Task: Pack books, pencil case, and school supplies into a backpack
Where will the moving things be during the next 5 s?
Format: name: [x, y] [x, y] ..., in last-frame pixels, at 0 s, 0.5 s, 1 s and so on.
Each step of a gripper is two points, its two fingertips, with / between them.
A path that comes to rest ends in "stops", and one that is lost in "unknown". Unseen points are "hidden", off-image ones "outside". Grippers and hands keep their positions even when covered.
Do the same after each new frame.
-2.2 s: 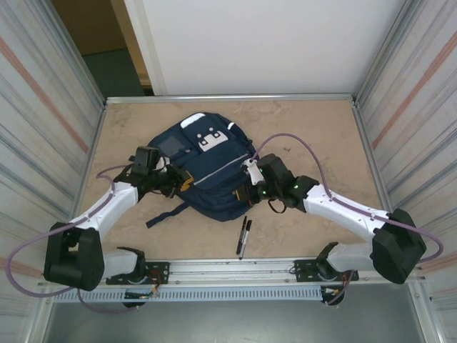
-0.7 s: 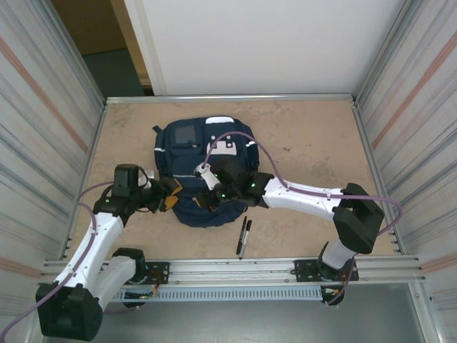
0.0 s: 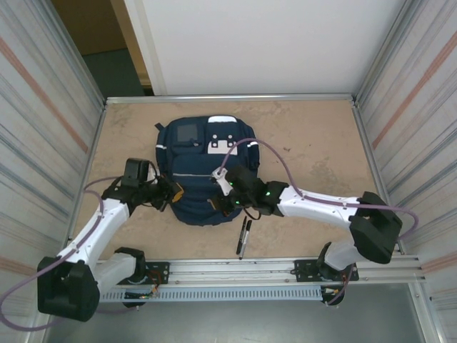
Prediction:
navy backpack: [207, 169] [220, 168] [230, 168] [233, 169] [234, 166] [232, 163] [230, 161] [230, 162] [232, 163] [235, 165] [234, 171]
robot's left gripper: [168, 190]/[168, 190] [172, 171]/[179, 165] [165, 182]/[174, 174] [184, 182]/[185, 182] [186, 178]/[187, 178] [163, 170]/[170, 166] [169, 183]/[180, 174] [183, 178]/[184, 178] [182, 179]/[185, 177] [171, 172]/[182, 164] [180, 184]/[192, 175]
robot's right gripper: [214, 199]/[215, 199] [217, 188]/[217, 187] [202, 191]/[202, 190] [208, 197]/[208, 197] [233, 200]/[233, 199] [219, 190]/[219, 190] [206, 189]/[206, 189] [208, 194]/[208, 193] [230, 193]/[230, 193] [214, 189]/[214, 189] [213, 194]/[213, 194]

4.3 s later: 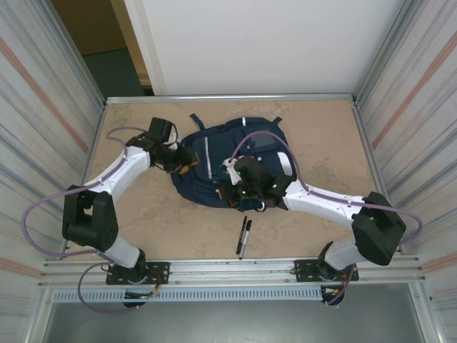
navy backpack: [236, 164] [235, 169] [234, 174] [238, 172] [239, 170] [239, 168] [239, 168] [230, 168] [220, 167] stops
robot's left gripper: [176, 165]/[184, 160] [180, 184]/[192, 176] [169, 184]/[181, 174] [182, 175]/[184, 174] [183, 178]/[188, 174] [169, 169]/[179, 162] [186, 163]/[195, 160] [194, 166]/[194, 166] [180, 170]/[180, 170] [182, 170]/[182, 170] [184, 171]/[184, 170]
robot's right gripper: [222, 190]/[222, 190] [213, 193]/[213, 193] [214, 194]/[214, 194] [219, 195]/[220, 195] [251, 197]/[253, 197] [250, 190]/[261, 187] [244, 191]/[256, 188] [242, 176]/[253, 176] [241, 170]/[252, 169] [229, 194]/[239, 187] [230, 195]/[238, 190]

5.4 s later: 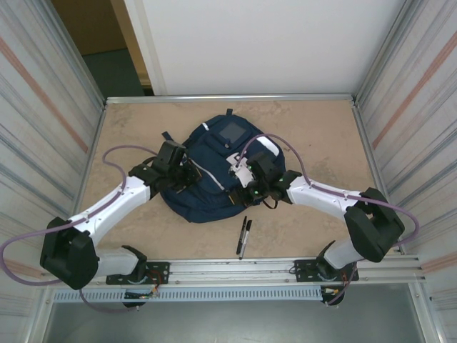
navy backpack: [221, 168] [224, 167] [226, 168] [229, 170] [230, 170] [230, 171] [228, 173] [227, 172] [226, 171] [227, 175] [228, 177]
robot's left gripper: [183, 171]/[184, 171] [182, 175]/[183, 174] [181, 175]/[182, 175] [185, 174]/[185, 174] [187, 175]/[188, 175] [181, 177]/[192, 173] [186, 191]/[198, 190] [193, 181]/[205, 180] [189, 180]/[189, 180] [170, 183]/[170, 183] [177, 183]/[191, 182]
robot's right gripper: [232, 196]/[233, 195] [227, 204]/[227, 204] [206, 218]/[209, 216] [223, 209]/[228, 195] [231, 199]/[232, 183] [228, 193]/[228, 191] [225, 195]/[225, 194] [223, 192]/[223, 191] [222, 192]/[223, 191] [221, 196]/[221, 195] [225, 194]/[225, 193]

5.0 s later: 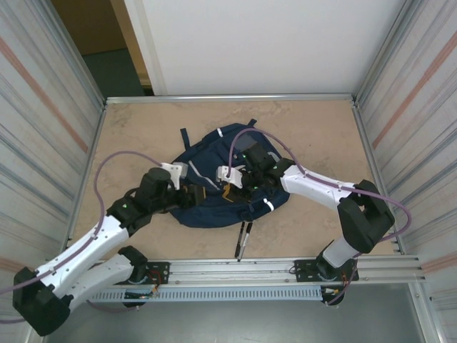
navy backpack: [228, 177] [228, 172] [228, 172] [229, 173] [229, 173] [227, 167] [214, 172] [215, 173] [216, 172] [220, 171] [224, 171]
robot's left gripper: [176, 183]/[191, 182] [185, 183]/[200, 182] [185, 178]/[192, 179] [189, 181]/[190, 181] [183, 185]/[184, 185] [197, 186]/[198, 186] [204, 185]/[204, 185] [211, 183]/[211, 183] [192, 183]/[192, 183] [199, 184]/[199, 184] [206, 183]/[206, 183]
robot's right gripper: [225, 194]/[225, 193] [226, 190]/[226, 189] [225, 191]/[226, 190] [226, 192]/[226, 191] [234, 197]/[234, 196] [246, 180]/[245, 176] [253, 166]/[256, 154] [231, 186]/[232, 172] [237, 181]/[237, 180] [230, 191]/[230, 180] [230, 186]/[230, 185]

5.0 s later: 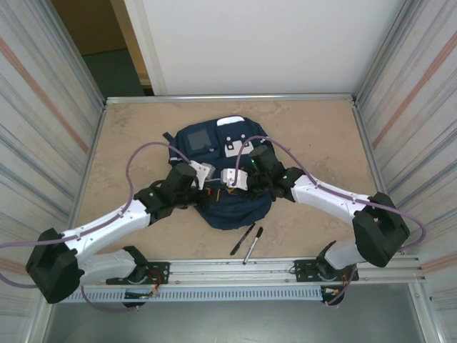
navy backpack: [224, 171] [223, 171] [225, 171] [227, 171] [228, 171] [229, 171] [232, 169] [236, 168] stops
white marker with black cap: [253, 245] [253, 245] [253, 245] [253, 245] [253, 245] [253, 245] [253, 245] [253, 245] [258, 245] [263, 244] [268, 244]
robot's left gripper: [205, 183]/[205, 183] [178, 177]/[178, 177] [169, 175]/[178, 175] [169, 178]/[192, 189] [185, 167]/[197, 178] [196, 170]/[196, 170] [206, 165]/[206, 165] [210, 164]/[210, 164] stops
robot's right gripper: [230, 186]/[230, 185] [231, 184]/[231, 184] [229, 185]/[229, 185] [226, 185]/[226, 185] [225, 185]/[225, 185] [238, 177]/[261, 159] [269, 210]/[293, 221] [263, 232]/[276, 238] [255, 235]/[267, 242] [263, 239]/[268, 242] [276, 232]/[277, 234]

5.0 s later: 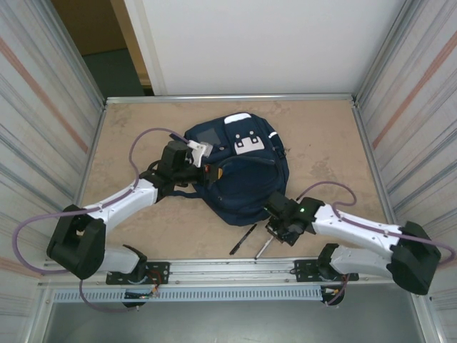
navy backpack: [238, 168] [238, 171] [238, 171] [238, 171] [241, 159] [238, 158] [234, 161] [232, 164] [232, 167] stops
white marker with black cap: [268, 244] [265, 201] [247, 178] [240, 174] [241, 159] [237, 156] [230, 157] [228, 160] hidden hidden hidden
black pen: [243, 239] [244, 240] [244, 240] [244, 240] [244, 240] [244, 240] [246, 238] [249, 224] [255, 194] [257, 176] [256, 177]
robot's left gripper: [210, 164]/[210, 165] [214, 167]/[215, 167] [217, 168]/[217, 168] [214, 165]/[214, 165] [214, 149]/[214, 149] [212, 144]/[212, 144] [203, 147]/[203, 147] [205, 153]/[205, 153] [213, 164]/[213, 164] [219, 166]/[219, 166] [218, 166]/[218, 166]
robot's right gripper: [275, 233]/[277, 234] [277, 188]/[279, 191] [261, 169]/[265, 176] [266, 175]/[274, 185] [251, 212]/[264, 224] [243, 230]/[251, 238] [250, 235]/[251, 237] [253, 216]/[254, 216] [270, 177]/[271, 179] [266, 169]/[266, 171] [255, 165]/[263, 180]

